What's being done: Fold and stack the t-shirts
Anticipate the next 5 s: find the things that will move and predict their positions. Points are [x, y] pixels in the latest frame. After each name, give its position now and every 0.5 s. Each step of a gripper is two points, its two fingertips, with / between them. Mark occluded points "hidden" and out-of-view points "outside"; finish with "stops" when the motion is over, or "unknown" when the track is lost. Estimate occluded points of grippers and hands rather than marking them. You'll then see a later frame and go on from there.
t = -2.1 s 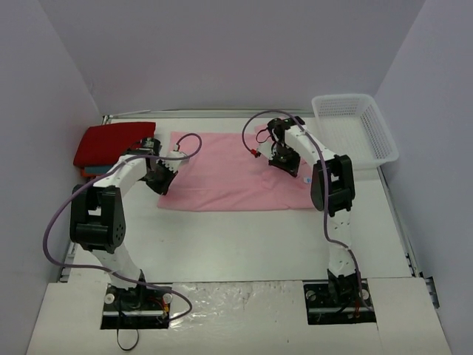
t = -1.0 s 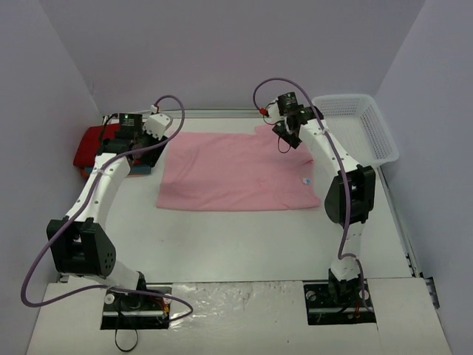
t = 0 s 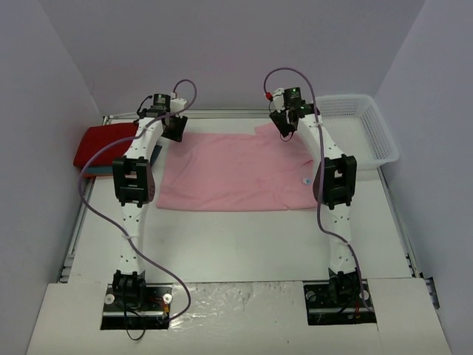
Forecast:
robot's right gripper: [285, 133]/[296, 124] [284, 146]/[294, 138] [284, 152]/[294, 143] [286, 151]/[296, 142] [285, 130]/[296, 123] [280, 118]/[292, 113] [274, 122]/[285, 119] [274, 126]/[286, 123] [276, 124]/[287, 122] [278, 124]/[281, 123] [280, 124]/[281, 124]

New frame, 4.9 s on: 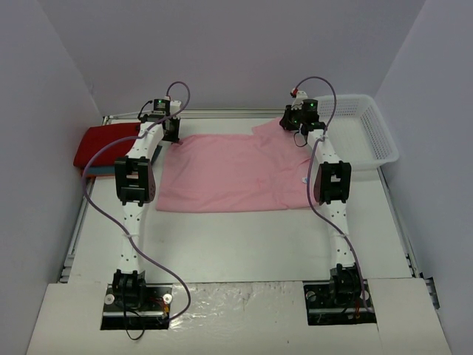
pink t-shirt: [238, 171] [238, 169] [239, 165] [240, 166] [241, 168] [241, 171] [241, 174] [241, 177] [240, 180] stops
robot's left gripper: [176, 142]/[178, 142] [176, 140]/[178, 141] [175, 135]/[176, 136] [172, 137]/[174, 137] [168, 140]/[169, 140] [167, 145]/[169, 145] [168, 148]/[169, 148] [168, 150]/[169, 151] [169, 158]/[170, 158] stops
robot's right gripper: [279, 124]/[281, 123] [278, 124]/[279, 124] [281, 109]/[282, 109] [287, 111]/[289, 110] [290, 114]/[292, 114] [293, 121]/[294, 121] [293, 131]/[295, 130] [295, 137]/[296, 137] [296, 146]/[297, 145] [296, 152]/[297, 151] [294, 157]/[295, 156]

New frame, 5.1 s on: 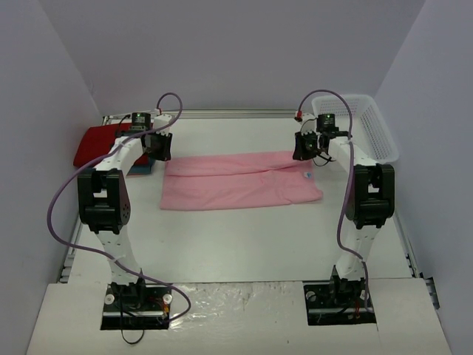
robot's right gripper: [294, 157]/[295, 157] [292, 169]/[299, 166] [288, 181]/[295, 178] [293, 182]/[299, 177] [298, 191]/[303, 184] [284, 163]/[290, 156] [279, 168]/[284, 162] [279, 169]/[284, 164] [280, 169]/[283, 166] stops

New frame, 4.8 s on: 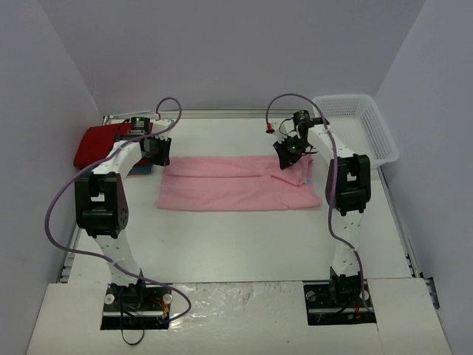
robot's right gripper: [281, 169]/[282, 167] [280, 172]/[282, 170] [279, 174]/[282, 171] [275, 185]/[278, 181] [277, 181]/[280, 177] [266, 172]/[269, 168] [263, 184]/[265, 181] [264, 195]/[266, 192] [253, 196]/[254, 191] [259, 192]/[261, 186] [271, 185]/[274, 180]

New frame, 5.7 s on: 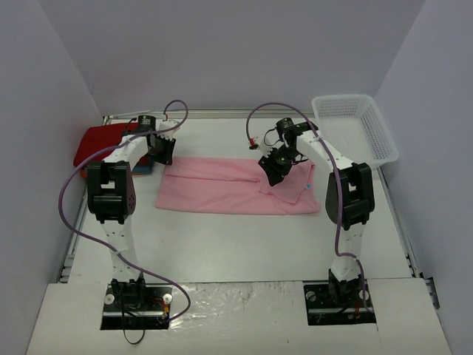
robot's left gripper: [167, 162]/[171, 164] [170, 162]/[171, 163] [170, 163]/[171, 164] [167, 166]/[168, 167] [163, 174]/[164, 174] [163, 178]/[164, 179] [160, 180]/[161, 181] [158, 183]/[159, 184] [144, 157]/[152, 161] [169, 164]/[171, 165] [174, 174]/[176, 175]
robot's right gripper: [271, 185]/[274, 180] [272, 185]/[274, 180] [272, 187]/[275, 181] [273, 190]/[276, 185] [274, 192]/[277, 187] [275, 193]/[278, 188] [275, 194]/[279, 189] [276, 197]/[279, 192] [280, 201]/[283, 197] [291, 197]/[291, 196] [296, 203]/[297, 202]

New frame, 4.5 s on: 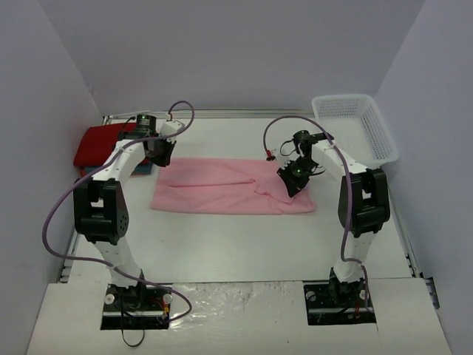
pink t-shirt: [234, 186] [234, 186] [233, 185] [228, 181] [223, 179] [221, 178] [222, 177] [222, 177] [221, 177] [219, 176] [215, 171]
robot's left gripper: [168, 163]/[169, 164] [174, 174]/[176, 174] [173, 177]/[174, 178] [174, 207]/[175, 208] [190, 214]/[191, 215] [160, 153]/[162, 154] [146, 161]/[148, 161] [140, 162]/[142, 162] [139, 163]/[141, 164] [139, 165]/[141, 166] [134, 168]/[135, 168]
robot's right gripper: [290, 196]/[291, 195] [296, 202]/[297, 201] [295, 199]/[296, 198] [284, 160]/[285, 159] [263, 141]/[264, 140] [272, 140]/[273, 138] [264, 119]/[266, 118] [261, 147]/[262, 146] [260, 166]/[262, 165] [257, 163]/[258, 162] [253, 144]/[254, 143]

